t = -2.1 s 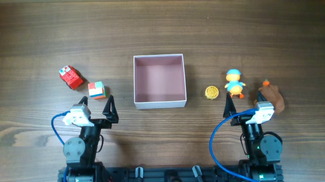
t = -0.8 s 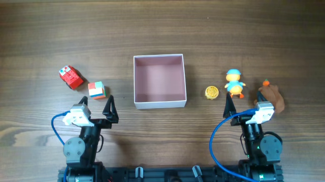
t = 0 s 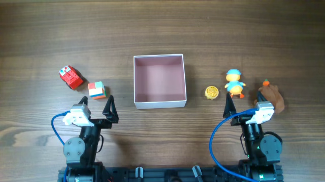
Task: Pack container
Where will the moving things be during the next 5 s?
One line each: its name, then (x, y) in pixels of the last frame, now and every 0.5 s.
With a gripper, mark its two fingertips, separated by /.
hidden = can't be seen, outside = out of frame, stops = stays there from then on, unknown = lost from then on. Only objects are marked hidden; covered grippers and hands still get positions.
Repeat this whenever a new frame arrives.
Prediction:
white box with pink interior: (160, 81) (160, 81) (160, 81) (160, 81) (160, 81) (160, 81) (160, 81) (160, 81) (160, 81) (156, 82) (151, 82)
robot's left gripper: (86, 97)/(111, 97) (86, 97)/(111, 97) (86, 97)/(111, 97) (87, 94)/(111, 93) (82, 92)/(108, 85) (81, 90)/(106, 85) (93, 94)/(107, 92) (94, 94)/(105, 92) (140, 62)/(153, 63) (134, 76)/(145, 75) (129, 72)/(149, 71)
robot's right gripper: (229, 94)/(256, 92) (229, 94)/(256, 92) (229, 94)/(255, 92) (230, 90)/(256, 89) (226, 85)/(252, 89) (224, 89)/(249, 93) stops

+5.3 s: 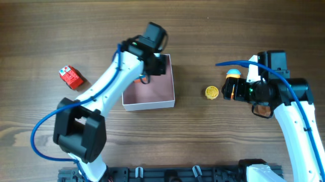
white box with pink interior: (148, 82) (147, 82) (145, 82) (144, 82) (144, 82) (144, 82) (144, 82) (144, 82) (140, 82) stops
multicolored puzzle cube: (139, 75) hidden hidden (126, 75) (126, 75) (126, 75) (126, 75) hidden hidden hidden hidden
red toy truck: (72, 77) (72, 77) (72, 77) (72, 77) (72, 77) (80, 74) (119, 57) (144, 74) (139, 77) stops
robot's left gripper: (157, 69)/(160, 69) (146, 71)/(147, 71) (136, 74)/(147, 74) (59, 71)/(82, 53) (62, 87)/(78, 70) (69, 82)/(76, 75) (93, 62)/(103, 55) (146, 81)/(156, 79) (131, 78)/(149, 75) (147, 70)/(147, 70) (145, 73)/(146, 73)

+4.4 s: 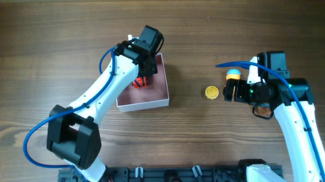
round yellow toy: (212, 93) (212, 93) (212, 93) (212, 93) (212, 93) (212, 93) (213, 93) hidden (157, 73) stops
robot's left gripper: (140, 70)/(145, 69) (146, 73)/(147, 73) (141, 66)/(147, 66) (65, 70)/(83, 52) (69, 76)/(89, 61) stops
robot's right gripper: (225, 92)/(251, 96) (225, 92)/(251, 96) (225, 91)/(251, 95) (206, 85)/(231, 81) (199, 95)/(221, 92) (205, 95)/(219, 93) (208, 103)/(219, 102) (146, 70)/(156, 62) (145, 71)/(160, 60) (158, 76)/(170, 69) (171, 73)/(185, 71)

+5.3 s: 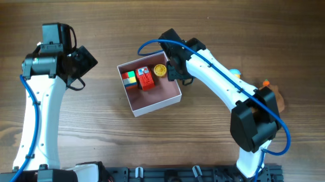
white box with pink interior: (149, 84) (154, 85) (155, 86) (156, 87) (157, 88) (160, 87) (161, 87) stops
multicolored puzzle cube: (129, 80) (134, 79) (135, 80) (137, 80) (138, 80) (141, 80) stops
red toy truck: (145, 78) (150, 79) (151, 80) (152, 81) (154, 81) (156, 81) stops
round yellow toy: (160, 70) (166, 72) (167, 74) (168, 76) (170, 76) (172, 76) (174, 75) (174, 75) (174, 75) (174, 75) hidden
toy duck with blue hat: (235, 84) (235, 84) (235, 84) (235, 84) (235, 84) (235, 84) (235, 84) (235, 84) (227, 74) (209, 48) (189, 65)
robot's right gripper: (174, 76)/(190, 74) (181, 90)/(193, 87) (185, 99)/(198, 95) (177, 93)/(190, 87) (177, 73)/(191, 68) (184, 74)/(199, 72) (188, 57)/(214, 55) (224, 77)/(248, 79) (229, 87)/(235, 87) (205, 50)/(206, 49) (172, 77)/(174, 77)

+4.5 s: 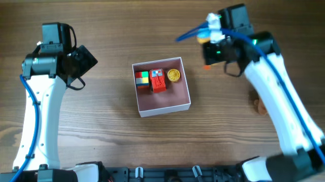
toy duck with blue hat: (209, 48) (189, 65) (174, 79) (175, 80) (175, 81) (175, 81) (175, 81) hidden hidden hidden hidden
brown plush animal: (270, 98) (270, 98) (270, 98) (270, 98) (270, 98) (267, 98) (215, 84) (170, 89) (162, 100) (163, 102) (164, 104)
robot's right gripper: (205, 50)/(206, 49) (172, 77)/(174, 77) (167, 80)/(182, 79) (251, 58)/(282, 69) (262, 91)/(287, 101) (262, 100)/(269, 103) (228, 62)/(236, 60) (159, 99)/(160, 94) (159, 105)/(161, 90) (163, 111)/(164, 91) (163, 95)/(163, 95)

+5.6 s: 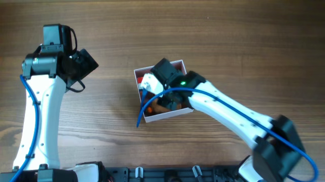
robot's left gripper: (70, 80)/(90, 65) (84, 69)/(111, 60) (96, 73)/(111, 69) (96, 74)/(112, 70) (88, 61)/(114, 53) (85, 82)/(115, 79) (66, 115)/(95, 108) stops
robot's right gripper: (161, 95)/(162, 93) (226, 60)/(231, 60) (202, 97)/(202, 97) (190, 103)/(190, 103) (200, 37)/(226, 35) (236, 60)/(265, 67) (240, 98)/(266, 106) (240, 98)/(266, 106) (237, 95)/(265, 95) (228, 94)/(255, 92) (227, 94)/(254, 92)

